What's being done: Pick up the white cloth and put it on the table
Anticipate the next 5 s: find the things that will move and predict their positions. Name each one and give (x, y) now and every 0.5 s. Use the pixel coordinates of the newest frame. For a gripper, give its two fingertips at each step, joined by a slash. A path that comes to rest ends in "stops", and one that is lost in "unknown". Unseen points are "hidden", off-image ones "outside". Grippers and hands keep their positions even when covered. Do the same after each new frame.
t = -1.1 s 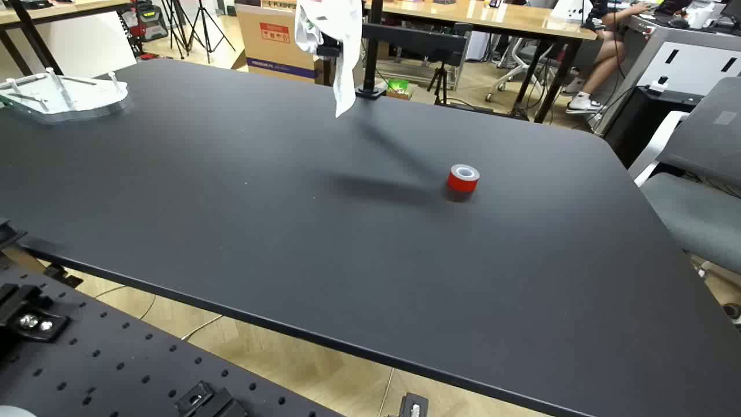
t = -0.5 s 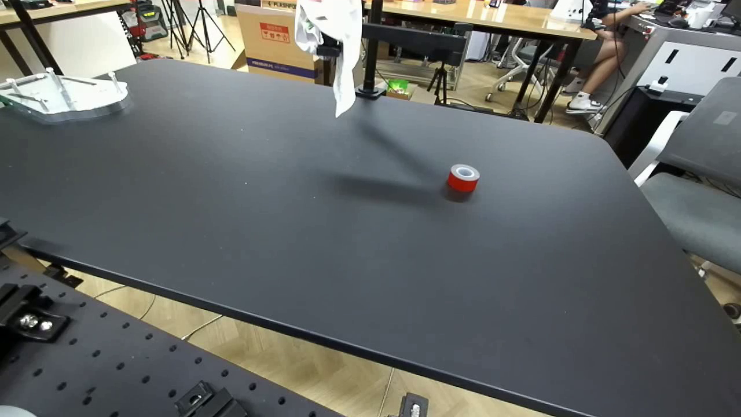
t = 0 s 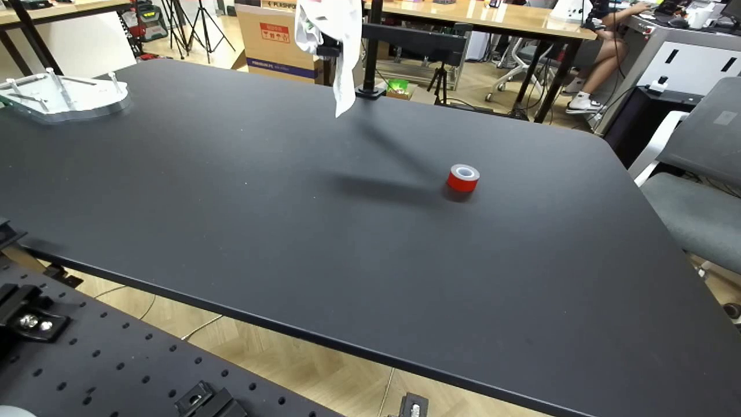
white cloth: (332, 37) (332, 37) (332, 37) (332, 37) (332, 37) (333, 38) (330, 39) (283, 52) (254, 81) (250, 100) (252, 107)
black robot gripper: outside outside outside outside outside outside (309, 5)/(315, 7) (255, 5)/(261, 8) (231, 22)/(238, 24) (234, 42)/(241, 45) (234, 60)/(241, 62)

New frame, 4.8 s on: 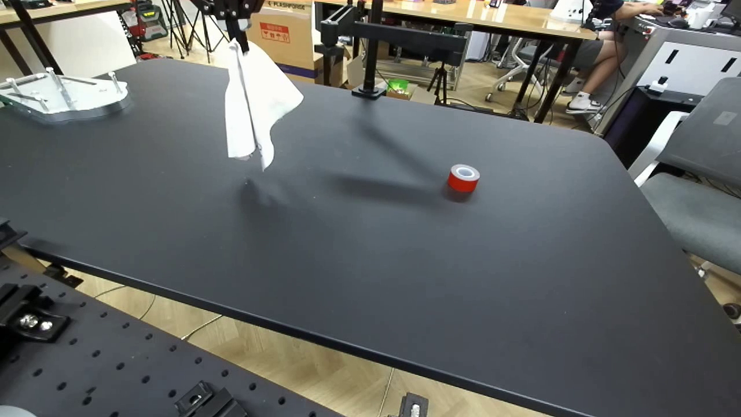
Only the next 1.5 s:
white cloth: (257, 100) (245, 118) (244, 126) (244, 131)
black robot gripper: (240, 50)/(247, 52) (226, 75)/(234, 77) (205, 76)/(238, 77) (191, 75)/(242, 76)

